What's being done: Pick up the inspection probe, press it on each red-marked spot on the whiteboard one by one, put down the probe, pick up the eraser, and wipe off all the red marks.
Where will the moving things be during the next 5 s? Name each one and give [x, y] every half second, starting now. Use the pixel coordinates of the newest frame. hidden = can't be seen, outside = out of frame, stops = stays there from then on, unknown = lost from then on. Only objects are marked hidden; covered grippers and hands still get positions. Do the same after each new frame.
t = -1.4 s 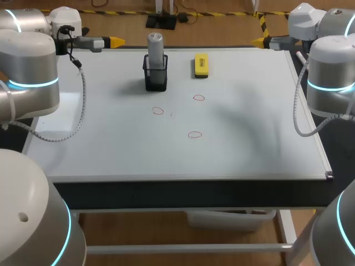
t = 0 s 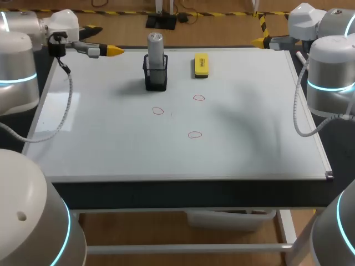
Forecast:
grey inspection probe: [156, 59] [156, 59] [156, 59] [156, 59] [156, 59] [156, 59] [156, 59] [156, 59] [158, 57] [157, 55] [155, 49]
robot's left gripper: [111, 39] [117, 40] [126, 43] [134, 45] [148, 44] [157, 44] [165, 44] [167, 44] [167, 44] [165, 43] [162, 38]

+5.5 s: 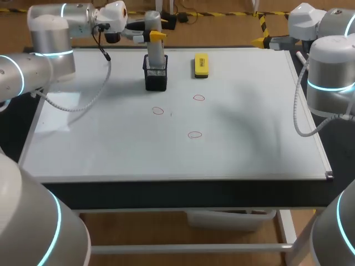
grey inspection probe: [155, 40] [153, 34] [139, 33] [124, 40] [109, 47] [97, 53] stops
robot's left gripper: [163, 27] [161, 21] [147, 20] [126, 29] [109, 37] [105, 38] stops
robot's right gripper: [269, 30] [269, 30] [269, 30] [269, 30] [269, 30] [269, 30] [265, 34] [257, 32] [249, 33] [241, 34] [241, 33]

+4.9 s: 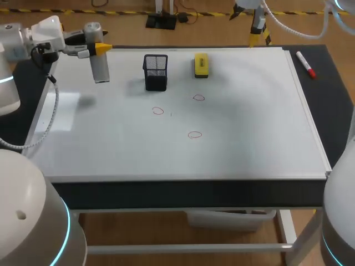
yellow whiteboard eraser: [201, 65] [201, 65] [201, 65] [201, 65] [201, 65] [201, 65] [201, 65] [203, 65] [212, 61] [224, 60] [240, 63]
robot's right gripper: [241, 33] [237, 33] [218, 42] [208, 52] [205, 56] [204, 58] [204, 62] [204, 64] [208, 62] [227, 56] [243, 63]

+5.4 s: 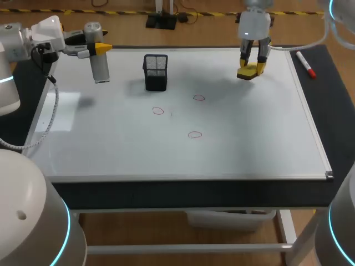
grey inspection probe: [98, 53] [98, 53] [98, 53] [98, 53] [98, 53] [98, 53] [98, 53] [108, 57] [119, 60] [129, 66] [140, 74]
yellow whiteboard eraser: [250, 71] [257, 77] [256, 81] [256, 81] [259, 79] [273, 79] stops
robot's left gripper: [105, 38] [105, 38] [105, 38] [105, 38] [105, 38] [105, 38] [105, 38] [105, 38] [121, 41] [141, 55] [155, 67]
robot's right gripper: [252, 70] [260, 76] [259, 79] [258, 79] [260, 77] [275, 78] stops

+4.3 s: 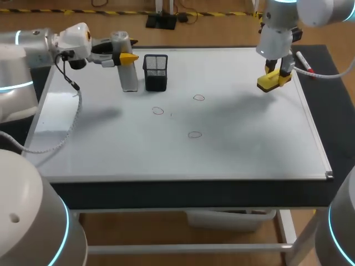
grey inspection probe: [125, 62] [136, 71] [146, 80] [151, 86] [153, 88] [153, 88] [153, 88] [153, 84] [133, 75] [107, 77] [84, 78]
robot's left gripper: [133, 48] [151, 63] [157, 69] [159, 74] [161, 76] [161, 77] [161, 77] [161, 73] [140, 63] [104, 61] [90, 64]

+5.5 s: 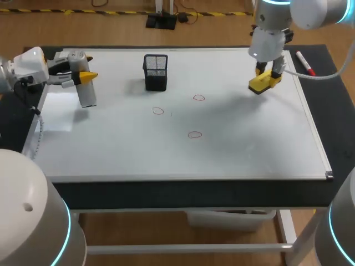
yellow whiteboard eraser: [264, 82] [229, 89] [199, 96] [169, 103] [158, 106] [149, 109] [151, 110] [159, 109] [168, 108] [186, 98] [217, 91]
robot's right gripper: [266, 81] [230, 88] [194, 93] [170, 101] [154, 105] [150, 106] [152, 107] [160, 107] [167, 107] [185, 95] [226, 88]

